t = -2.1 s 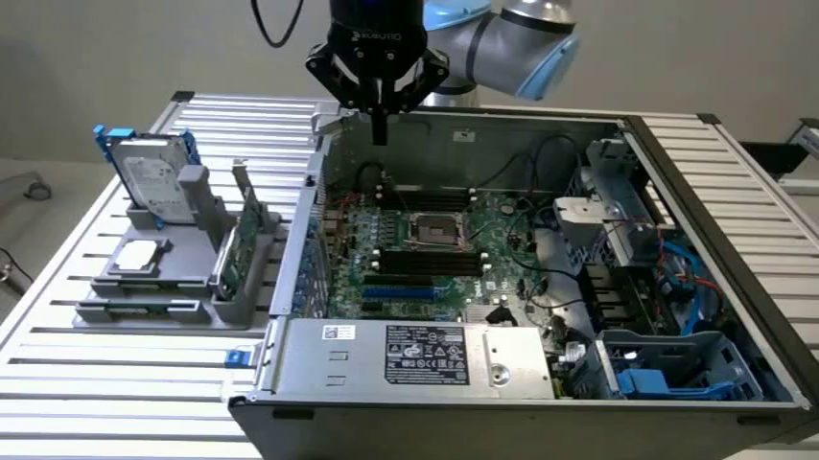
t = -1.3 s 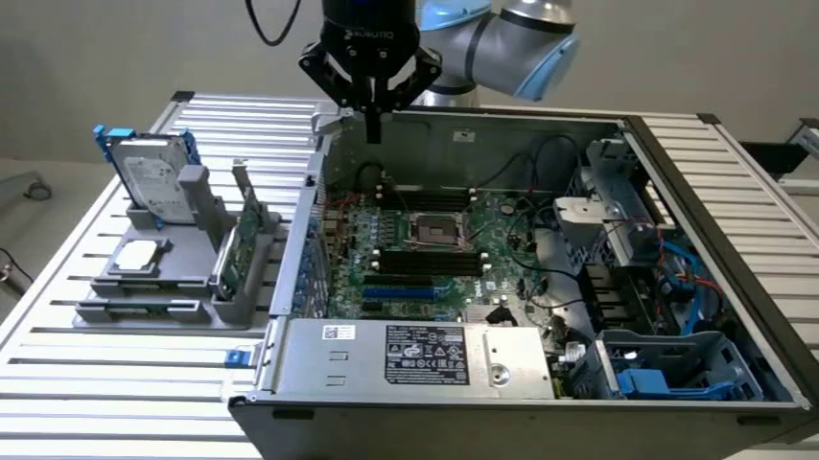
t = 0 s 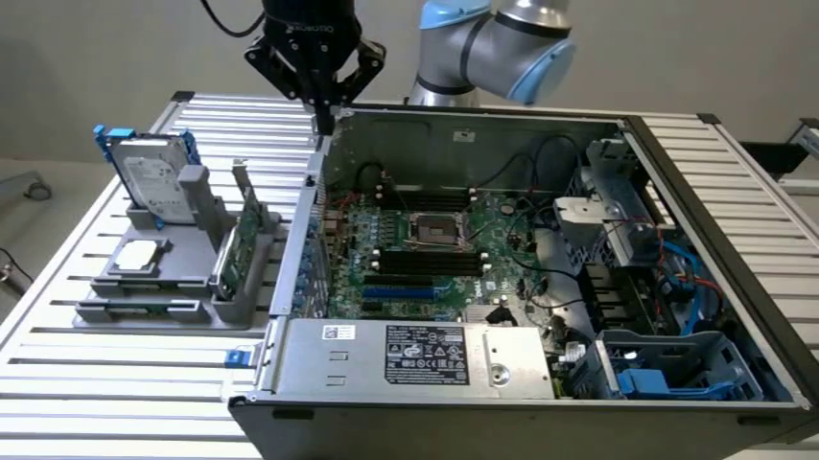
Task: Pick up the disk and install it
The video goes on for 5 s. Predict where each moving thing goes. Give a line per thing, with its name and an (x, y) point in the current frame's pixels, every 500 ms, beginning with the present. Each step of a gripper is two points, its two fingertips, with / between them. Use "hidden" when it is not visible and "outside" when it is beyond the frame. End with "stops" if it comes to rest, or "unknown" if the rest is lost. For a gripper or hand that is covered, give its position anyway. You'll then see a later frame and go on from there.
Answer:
gripper: (330, 136)/(329, 136) (315, 133)/(314, 133) (298, 131)/(298, 131) (278, 130)/(278, 130) (261, 133)/(261, 133) (245, 133)/(244, 133) (228, 128)/(227, 128) (212, 122)/(211, 122) (196, 116)/(195, 116) (181, 111)/(180, 111) (165, 108)/(164, 108)

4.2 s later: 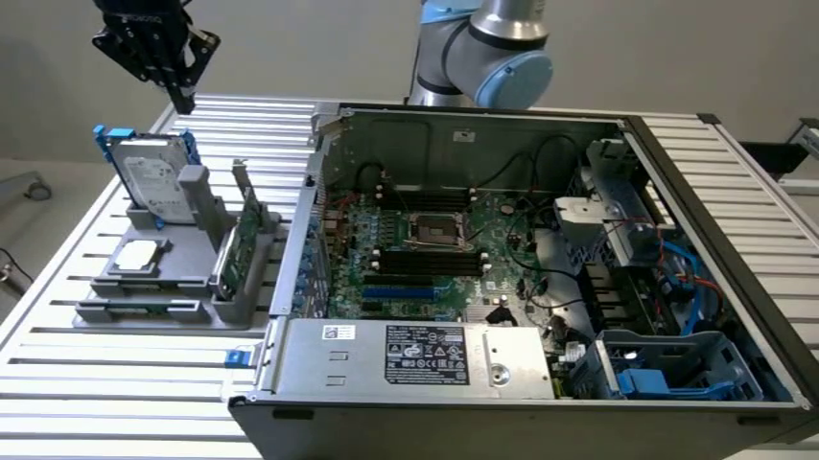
gripper: (190, 114)/(189, 114) (174, 109)/(174, 108) (158, 109)/(158, 109) (148, 111)/(147, 111) (144, 113)/(143, 113) (139, 115)/(138, 115) (130, 118)/(130, 118) (122, 120)/(121, 120) stops

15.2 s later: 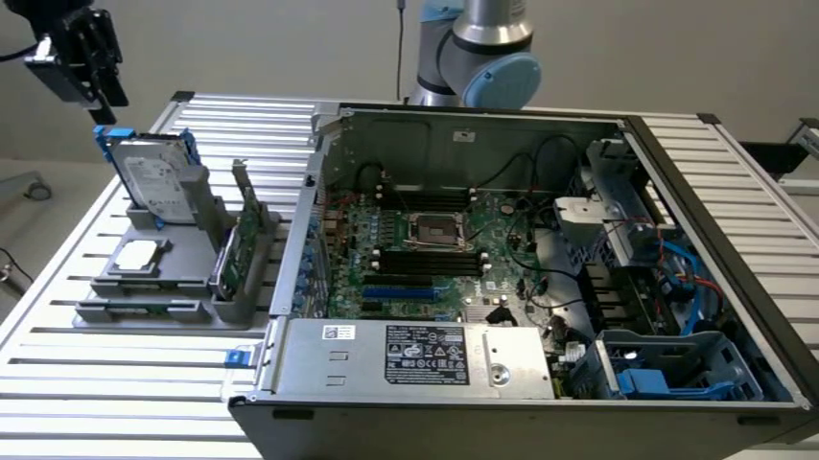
gripper: (121, 108)/(111, 126) (123, 114)/(112, 133) (126, 118)/(115, 140) (129, 124)/(118, 146) (132, 130)/(121, 152) (135, 136)/(124, 158) (137, 142)/(126, 164) (138, 148)/(126, 169) stops

